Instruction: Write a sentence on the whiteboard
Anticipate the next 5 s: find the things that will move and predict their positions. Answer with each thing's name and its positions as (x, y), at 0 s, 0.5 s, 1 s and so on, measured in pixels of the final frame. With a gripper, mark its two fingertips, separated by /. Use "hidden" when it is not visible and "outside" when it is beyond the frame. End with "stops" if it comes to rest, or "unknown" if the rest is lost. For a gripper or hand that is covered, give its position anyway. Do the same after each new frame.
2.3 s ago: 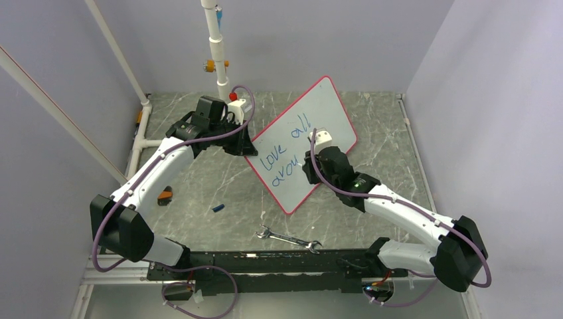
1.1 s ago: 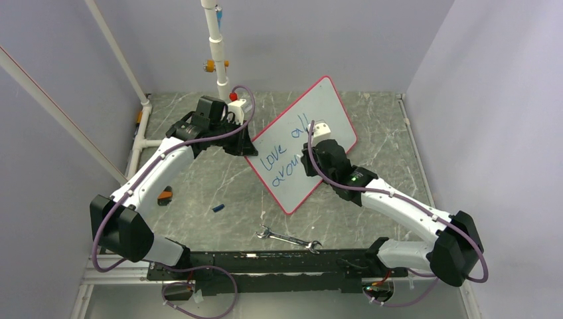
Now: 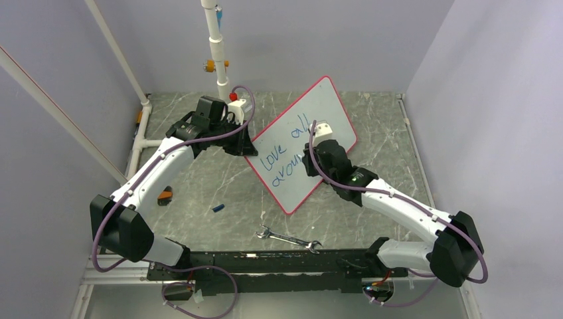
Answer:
white marker pen: (305, 152) (307, 147) (310, 152) (314, 153) (318, 151) (318, 147) (318, 146) (315, 145) (315, 149) (315, 143) (314, 137)
robot's right gripper: (303, 159)/(305, 158) (305, 153)/(307, 152) (307, 158)/(309, 157) (309, 162)/(311, 162) (315, 155)/(317, 154) (316, 151)/(318, 151) (315, 150)/(317, 150) (312, 149)/(314, 149) (311, 155)/(313, 154) (314, 155)/(316, 154) (310, 140)/(312, 139)

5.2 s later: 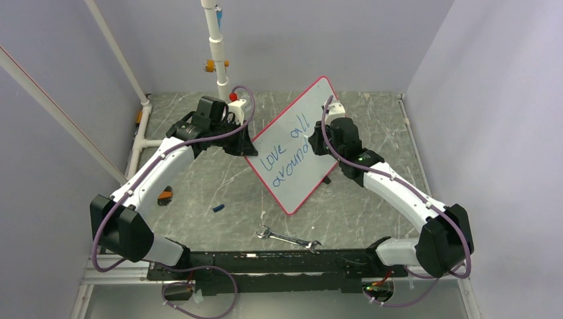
white marker pen: (314, 135) (317, 144) (319, 147) (325, 141) (335, 136) (336, 135) (335, 134) (333, 135) (332, 136) (332, 134) (333, 131)
robot's right gripper: (310, 139)/(312, 139) (313, 151)/(315, 151) (316, 154)/(318, 154) (321, 144)/(324, 144) (330, 138)/(332, 138) (331, 136)/(333, 136) (330, 134)/(332, 134) (327, 135)/(329, 135) stops

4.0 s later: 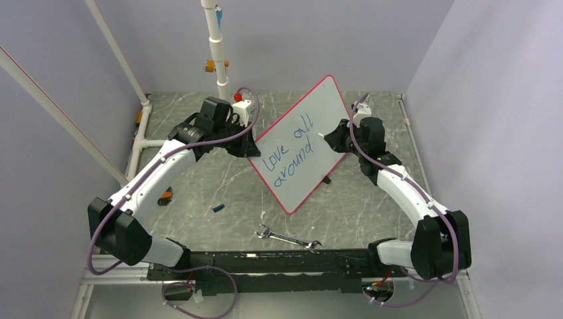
white marker pen: (332, 137) (332, 134) (333, 131) (333, 128) (333, 128) (333, 133) (333, 137) (332, 140) (332, 140) (333, 133) (342, 131)
robot's right gripper: (326, 137)/(328, 137) (326, 138)/(328, 138) (327, 139)/(329, 139) (327, 130)/(329, 130) (327, 129)/(329, 129) (327, 136)/(329, 136) (328, 142)/(330, 142) (327, 144)/(328, 144) (325, 144)/(327, 144) (327, 133)/(329, 133) (336, 131)/(338, 131)

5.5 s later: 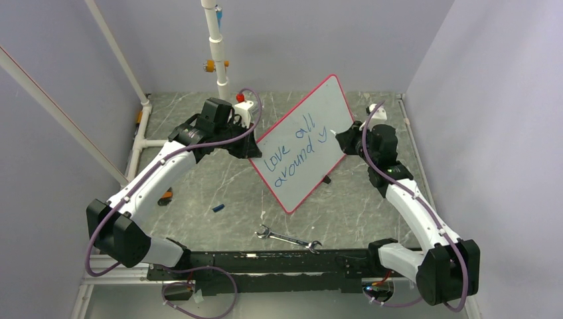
white marker pen: (343, 134) (342, 132) (342, 130) (341, 129) (340, 130) (340, 133) (341, 129) (343, 127) (346, 126) stops
robot's right gripper: (338, 135)/(340, 135) (339, 134)/(340, 135) (337, 136)/(339, 136) (335, 130)/(337, 130) (334, 132)/(336, 132) (335, 136)/(337, 136) (336, 131)/(338, 131) (334, 130)/(336, 130) (334, 129)/(336, 129) (343, 126)/(345, 126) (341, 124)/(343, 124)

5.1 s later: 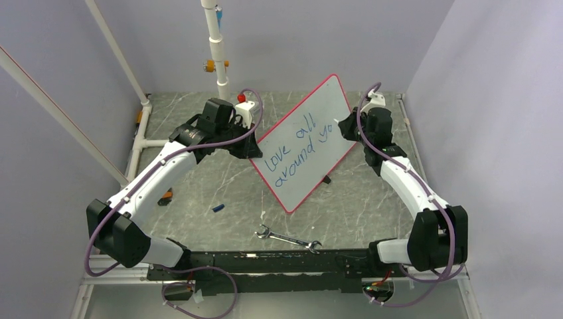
white marker pen: (346, 122) (344, 123) (345, 126) (346, 127) (346, 121) (345, 117) (345, 118) (346, 123) (350, 123) (356, 122) (360, 127)
robot's right gripper: (340, 123)/(342, 124) (339, 126)/(340, 126) (338, 128)/(340, 129) (340, 129)/(341, 129) (340, 123)/(342, 124) (340, 118)/(342, 119) (338, 121)/(340, 122) (339, 127)/(341, 128) (343, 125)/(345, 126) (354, 122)/(356, 122) (356, 129)/(358, 130)

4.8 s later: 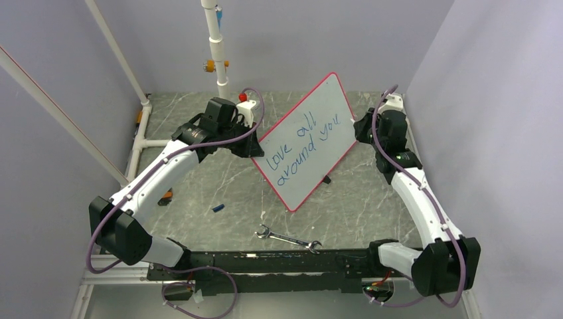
red-framed whiteboard: (307, 143) (305, 145) (302, 149) (296, 152) (291, 151) (288, 147) (287, 143) (291, 140) (295, 137) (293, 135) (289, 137)
white marker pen: (360, 123) (360, 133) (362, 134) (361, 136) (360, 138) stops
robot's left gripper: (261, 153)/(261, 153) (262, 154)/(262, 154) (258, 165)/(258, 165) (255, 171)/(255, 171) (254, 178)/(254, 178) (253, 180)/(253, 180) (252, 167)/(252, 167) (259, 155)/(259, 155) (262, 149)/(262, 149) (257, 147)/(257, 147) (250, 149)/(252, 149)
robot's right gripper: (357, 124)/(359, 124) (356, 135)/(358, 135) (359, 135)/(361, 135) (359, 136)/(361, 137) (357, 140)/(359, 141) stops

